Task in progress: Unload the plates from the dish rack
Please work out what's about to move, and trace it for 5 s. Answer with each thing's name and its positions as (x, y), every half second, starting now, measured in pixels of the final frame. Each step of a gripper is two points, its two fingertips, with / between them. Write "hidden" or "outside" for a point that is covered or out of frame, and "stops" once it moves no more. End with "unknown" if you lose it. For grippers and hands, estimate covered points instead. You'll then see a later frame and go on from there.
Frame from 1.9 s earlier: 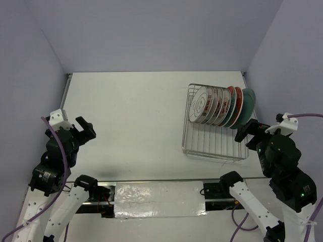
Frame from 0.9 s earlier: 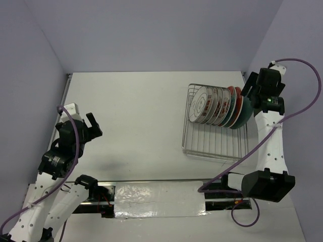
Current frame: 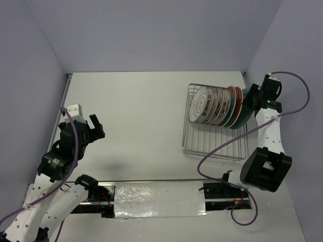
plain teal plate: (243, 108) (242, 108) (244, 105) (256, 85) (235, 72) (188, 94) (167, 115) (168, 108) (155, 120) (143, 117) (128, 103)
robot's left gripper: (82, 129)/(101, 124) (84, 129)/(103, 125) (84, 129)/(104, 125) (85, 129)/(104, 125) (86, 128)/(105, 125) (105, 113)/(119, 124) (131, 122)/(140, 130) (125, 118)/(136, 125) (127, 114)/(137, 119) (126, 116)/(127, 116) (114, 100)/(115, 100)
robot's right gripper: (245, 101)/(255, 105) (251, 104)/(253, 104) (252, 103)/(254, 103) (272, 83)/(274, 83) (277, 57)/(279, 58) (191, 97)/(192, 96) (179, 104)/(180, 104) (184, 95)/(185, 94) (170, 103)/(170, 103) (160, 103)/(169, 98) (193, 102)/(206, 103)

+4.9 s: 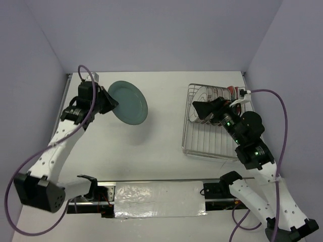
red plate with teal flower: (227, 106) (227, 106) (227, 106) (227, 106) (227, 106) (227, 106) (227, 106) (227, 106) (226, 106) (231, 97) (236, 87)
robot's left gripper: (116, 103)/(117, 102) (116, 98)/(117, 98) (111, 111)/(119, 101) (86, 116)/(99, 104) (83, 129)/(99, 121) (85, 128)/(102, 121) (86, 128)/(103, 121) stops
robot's right gripper: (193, 101)/(206, 102) (190, 114)/(202, 111) (206, 99)/(225, 101) (233, 98)/(245, 102) (238, 95)/(244, 98) (233, 98)/(238, 99) (234, 98)/(238, 98) (234, 99)/(237, 99) (235, 99)/(236, 99) (241, 86)/(242, 86) (245, 74)/(246, 74)

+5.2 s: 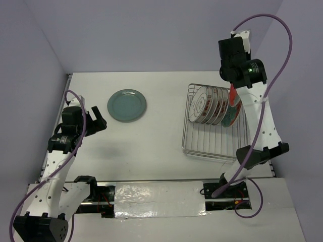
red plate with teal flower: (237, 83) (219, 85) (160, 110) (154, 109) (140, 108) (126, 107) stops
robot's left gripper: (88, 127)/(105, 121) (112, 115)/(124, 115) (118, 107)/(128, 110) (126, 112)/(131, 113) (125, 112)/(125, 112) (111, 112)/(111, 111) (115, 110)/(116, 107) (111, 115)/(119, 103) (100, 120)/(112, 109) (96, 126)/(112, 121) (99, 129)/(116, 125)
robot's right gripper: (247, 71)/(248, 71) (234, 76)/(235, 76) (177, 96)/(177, 96) (167, 94)/(167, 93) (169, 88)/(184, 87) (198, 94)/(216, 94) (202, 103)/(220, 101) (200, 105)/(220, 105) (227, 98)/(247, 103) (241, 99)/(254, 104) (238, 106)/(243, 108)

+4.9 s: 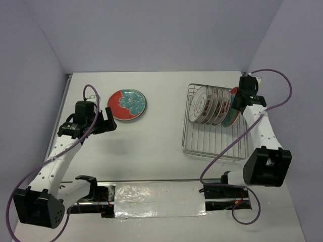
red plate with teal flower: (233, 107) (232, 107) (241, 95) (240, 79) (177, 101) (158, 110) (147, 110) (132, 106) (127, 104) stops
robot's left gripper: (99, 129)/(116, 125) (99, 129)/(116, 125) (99, 129)/(116, 126) (107, 126)/(122, 124) (125, 106)/(133, 113) (133, 110)/(137, 113) (130, 110)/(130, 110) (110, 113)/(110, 112) (114, 113)/(119, 106) (114, 113)/(123, 102) (103, 113)/(114, 102)
robot's right gripper: (238, 106)/(244, 108) (240, 106)/(242, 107) (249, 95)/(251, 96) (264, 77)/(267, 78) (191, 106)/(192, 106) (174, 108)/(175, 108) (171, 102)/(183, 100) (198, 110)/(212, 107) (196, 115)/(211, 111) (195, 119)/(210, 114) (193, 119)/(209, 116)

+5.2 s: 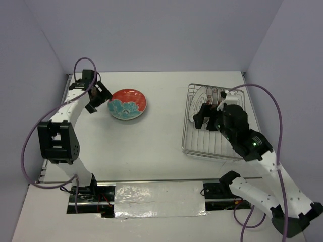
white plate with red characters: (220, 106) (220, 106) (220, 106) (220, 106) (224, 102) (238, 85) (182, 91) (145, 132) (137, 145) stops
robot's left gripper: (97, 110)/(110, 100) (96, 130)/(114, 126) (98, 130)/(116, 128) (99, 130)/(117, 128) (98, 130)/(117, 128) (98, 130)/(117, 128) (83, 130)/(102, 124) (71, 133)/(90, 123) (72, 132)/(91, 123) (74, 132)/(92, 123) (77, 131)/(97, 123)
robot's right gripper: (194, 115)/(212, 116) (223, 103)/(229, 105) (229, 102)/(235, 103) (230, 103)/(231, 103) (235, 100)/(236, 100) (254, 82)/(255, 83) (209, 80)/(210, 80) (156, 135)/(157, 135) (145, 134)/(156, 134) (164, 104)/(183, 104) (230, 96)/(240, 98)

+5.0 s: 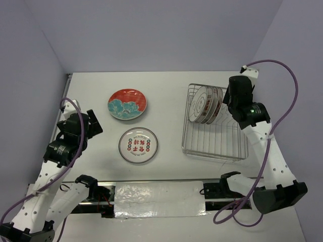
white plate with red characters: (214, 105) (214, 105) (214, 105) (216, 106) (225, 96) (226, 78) (163, 107) (145, 120) (132, 131) (134, 141) (135, 144)
robot's left gripper: (77, 131)/(96, 123) (79, 130)/(99, 123) (81, 129)/(100, 123) (81, 129)/(100, 123) (81, 129)/(100, 123) (88, 128)/(107, 123) (123, 112)/(134, 117) (133, 118)/(133, 118) (121, 135)/(122, 134) (119, 144)/(130, 140) (114, 147)/(129, 142)
robot's right gripper: (230, 95)/(239, 98) (223, 98)/(231, 99) (221, 103)/(224, 103) (225, 104)/(227, 104) (236, 92)/(237, 92) (247, 69)/(249, 69) (177, 105)/(178, 105) (164, 109)/(166, 108) (177, 112)/(193, 110) (183, 115)/(201, 115) (206, 97)/(226, 100)

